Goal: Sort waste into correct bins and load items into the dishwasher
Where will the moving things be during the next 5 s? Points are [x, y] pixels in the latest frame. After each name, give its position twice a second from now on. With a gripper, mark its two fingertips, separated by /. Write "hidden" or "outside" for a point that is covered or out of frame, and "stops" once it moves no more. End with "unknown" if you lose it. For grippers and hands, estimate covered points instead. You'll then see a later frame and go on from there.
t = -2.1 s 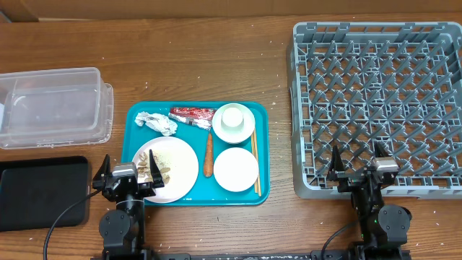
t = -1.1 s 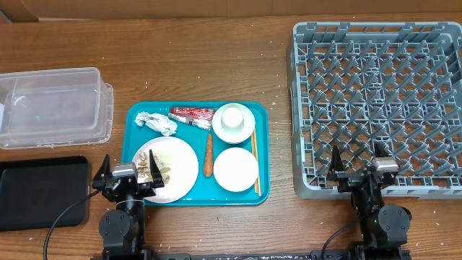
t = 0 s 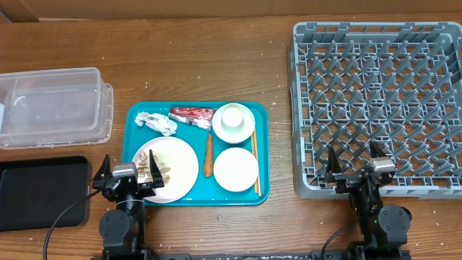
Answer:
large white plate: [165, 170] [165, 170] [165, 170] [165, 170] [165, 170] [165, 170] [164, 170] [164, 170] [164, 170] [162, 170] [154, 170]
rice and peanut scraps: [157, 167] [157, 167] [157, 167] [157, 167] hidden hidden hidden [157, 167] [157, 167] [155, 168] [147, 169]
robot's left gripper: [110, 156]/[150, 151] [110, 156]/[150, 151] [167, 150]/[198, 170] [169, 152]/[198, 162] [155, 170]/[192, 166] [169, 175]/[200, 174] [175, 181]/[201, 183] [179, 180]/[201, 182] [187, 180]/[200, 182] [190, 181]/[191, 181] [187, 177]/[187, 177]

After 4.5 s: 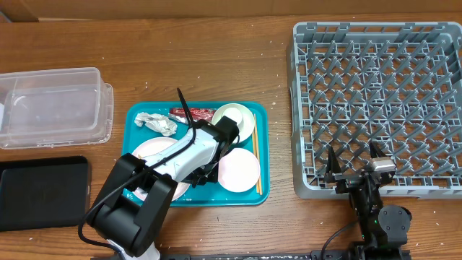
large white plate: [162, 170] [154, 170] [118, 158] [82, 145] [48, 150] [38, 164] [38, 168] [31, 167] [33, 165] [43, 163] [95, 146]
rice and peanut scraps: [155, 168] [147, 169] [114, 165] [81, 160] [55, 173] [51, 188] [55, 197] stops
robot's left gripper: [190, 181]/[191, 181] [187, 177]/[187, 177] [170, 157]/[170, 157] [115, 131]/[115, 130] [76, 129]/[76, 129] [55, 135]/[55, 135] [34, 142]/[34, 142] [10, 151]/[10, 151] [6, 145]/[6, 144] [19, 146]/[19, 146] [115, 135]/[115, 135]

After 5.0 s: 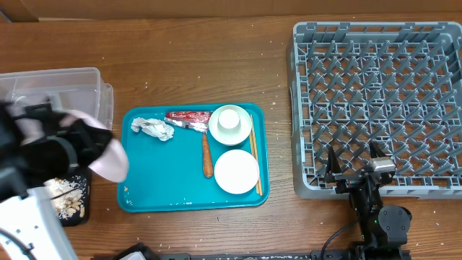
large white plate: [95, 146] [143, 162] [153, 162] [155, 171] stops
crumpled white napkin: [153, 128] hidden hidden [153, 128] hidden [153, 128] [155, 129] [117, 118] [79, 107] [85, 110] [85, 110]
robot's left gripper: [115, 135]/[115, 135] [174, 153]/[174, 153] [184, 158]/[184, 158] [180, 169]/[189, 168] [160, 132]/[193, 126] [132, 130]/[163, 122] [151, 131]/[153, 130] [133, 86]/[133, 86] [46, 94]/[71, 77] [115, 99]/[145, 78] [167, 113]/[193, 95]

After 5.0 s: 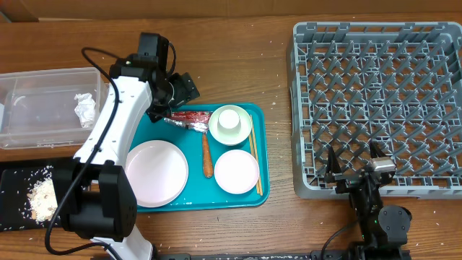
red and silver wrapper: [188, 121] [188, 121] [189, 121] [189, 121] [170, 117] [90, 100] [66, 110] [64, 114] stops
robot's left gripper: [167, 113]/[193, 95] [177, 126]/[194, 104] [179, 124]/[193, 103] [183, 129]/[193, 114] [186, 112]/[186, 112] [85, 86]/[88, 80] [68, 115]/[82, 80] [155, 124]/[183, 109] [183, 151]/[209, 146] [192, 154]/[214, 152] [195, 157]/[207, 156]

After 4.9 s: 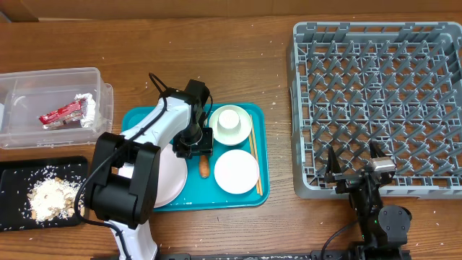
carrot: [204, 157] [196, 153] [136, 170] [76, 186] [61, 182] [66, 176] stops
robot's left gripper: [193, 157]/[209, 156] [196, 150]/[199, 150] [107, 114]/[110, 112] [31, 177]/[33, 174] [52, 203]/[57, 186] [52, 169]/[56, 151] [117, 136]/[146, 114] [156, 131]/[190, 123] [134, 130]/[172, 122] [125, 130]/[164, 121] [122, 125]/[160, 116]
robot's right gripper: [331, 149]/[370, 144] [331, 149]/[370, 144] [331, 149]/[370, 144] [331, 149]/[370, 144] [331, 149]/[370, 144] [331, 149]/[370, 144] [328, 149]/[367, 142] [291, 217]/[302, 175] [312, 219]/[322, 172] [305, 149]/[323, 135] [234, 167]/[258, 151]

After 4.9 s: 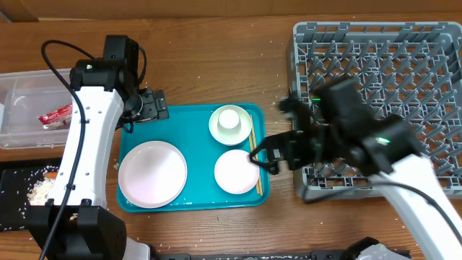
small white bowl: [237, 172] [237, 172] [237, 172] [237, 172] [237, 173] [264, 142] [293, 113] [324, 84] [355, 56] [359, 65] [363, 75]
robot's left gripper: [123, 125]/[161, 115] [105, 129]/[143, 116] [90, 133]/[128, 117] stops
robot's right gripper: [253, 165]/[281, 153] [208, 183]/[240, 170] [209, 171]/[237, 163] [213, 179]/[234, 174] [213, 186]/[222, 183] [216, 175]/[216, 175] [337, 87]/[337, 87] [372, 67]/[372, 67] [355, 51]/[355, 51] [350, 60]/[350, 60] [374, 66]/[374, 68]

